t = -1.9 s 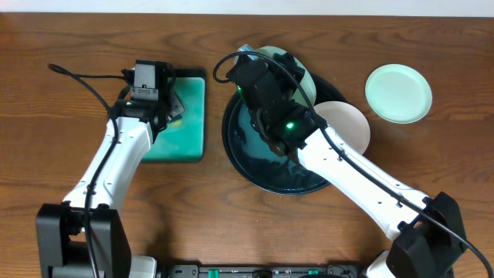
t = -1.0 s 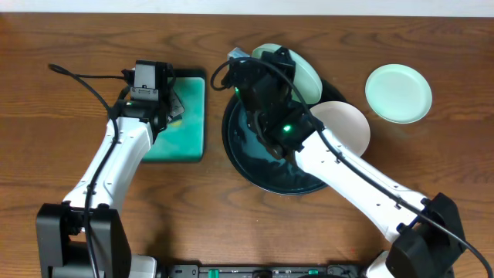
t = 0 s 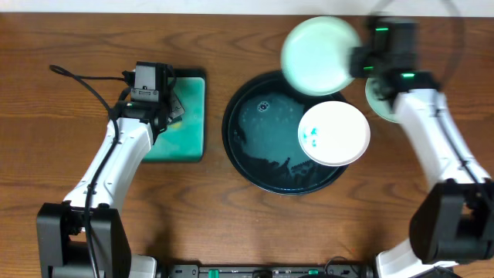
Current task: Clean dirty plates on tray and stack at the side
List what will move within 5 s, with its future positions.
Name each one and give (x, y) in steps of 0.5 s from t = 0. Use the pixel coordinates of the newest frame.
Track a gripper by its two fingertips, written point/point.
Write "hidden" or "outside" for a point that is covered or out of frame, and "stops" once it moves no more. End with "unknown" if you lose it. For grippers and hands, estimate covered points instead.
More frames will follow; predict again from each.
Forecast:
pale green plate: (320, 56) (402, 60) (412, 82) (401, 91) stops
white plate: (334, 134) (334, 134) (334, 134) (334, 134) (334, 134) (334, 134) (334, 133) (322, 128) (300, 127) (282, 125) (279, 122)
green and yellow sponge: (168, 110) (168, 110) (168, 110) (168, 110) (168, 110) (168, 110) (168, 110) (170, 108) (193, 100) (222, 95) (259, 103)
left gripper: (161, 115)/(174, 114) (161, 115)/(174, 114) (161, 115)/(174, 114) (161, 115)/(174, 114) (161, 115)/(174, 114) (161, 115)/(174, 114) (161, 115)/(174, 113) (163, 112)/(175, 111) (184, 103)/(197, 104) (212, 98)/(225, 101) (251, 106)/(262, 111)
right gripper: (349, 62)/(351, 59) (423, 84)/(425, 80) (424, 105)/(426, 101) (412, 112)/(415, 108) (400, 105)/(401, 94) (360, 129)/(360, 123) (359, 135)/(358, 132) (353, 132)/(353, 128) (329, 127)/(329, 123) (310, 124)/(310, 119) (308, 121)/(308, 117)

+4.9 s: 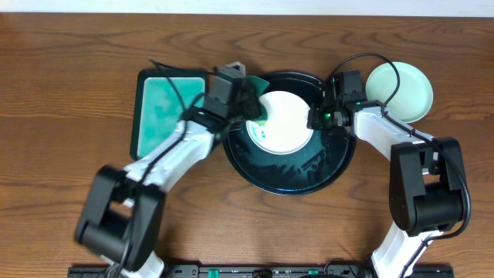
white plate: (279, 122) (279, 122) (279, 122) (278, 122) (277, 121) (277, 121) (276, 121) (276, 121) (279, 118) (292, 103) (304, 92)
green and yellow sponge: (255, 99) (268, 116) (261, 120) (266, 114) (265, 115) (252, 113) (216, 104) (165, 115) (161, 121) stops
left gripper: (247, 103)/(259, 107) (261, 115)/(272, 121) (255, 120)/(266, 125) (260, 116)/(271, 120) (259, 117)/(271, 121) (248, 114)/(260, 118) (213, 106)/(225, 109) (158, 117)/(173, 116) (149, 113)/(176, 112) (131, 97)/(173, 100) (131, 97)/(173, 100)
right gripper: (308, 121)/(308, 117) (307, 121)/(307, 117) (307, 121)/(307, 117) (306, 121)/(306, 117) (305, 121)/(305, 117) (305, 121)/(305, 117) (305, 121)/(305, 117) (305, 121)/(305, 117) (307, 119)/(306, 115) (311, 106)/(312, 102) (302, 93)/(310, 88)

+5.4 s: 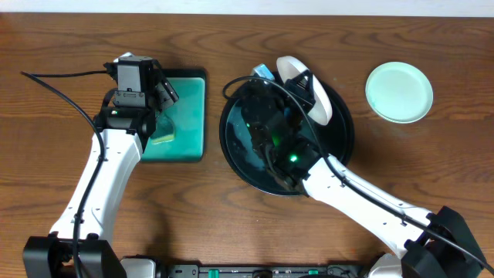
white plate: (304, 90) (310, 102) (316, 102) (317, 86) (333, 80) (370, 86) (399, 90) stops
right gripper: (302, 83)/(310, 76) (302, 90)/(309, 82) (304, 90)/(312, 82) (312, 86)/(319, 80) (337, 88)/(342, 84) (386, 101)/(388, 97) (420, 113)/(422, 106) (395, 123)/(406, 106) (376, 139)/(395, 116) (363, 155)/(382, 133) (351, 161)/(370, 145)

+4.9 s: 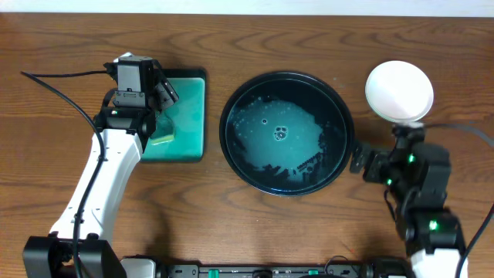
left gripper: (131, 97)/(173, 100) (131, 97)/(173, 100) (131, 97)/(173, 100) (131, 97)/(173, 100) (131, 97)/(173, 100) (131, 97)/(173, 100) (133, 115)/(175, 119) (134, 141)/(177, 146) (137, 153)/(178, 159) (134, 154)/(173, 158) (131, 156)/(169, 157)
right gripper: (352, 161)/(366, 142) (346, 161)/(387, 156) stops

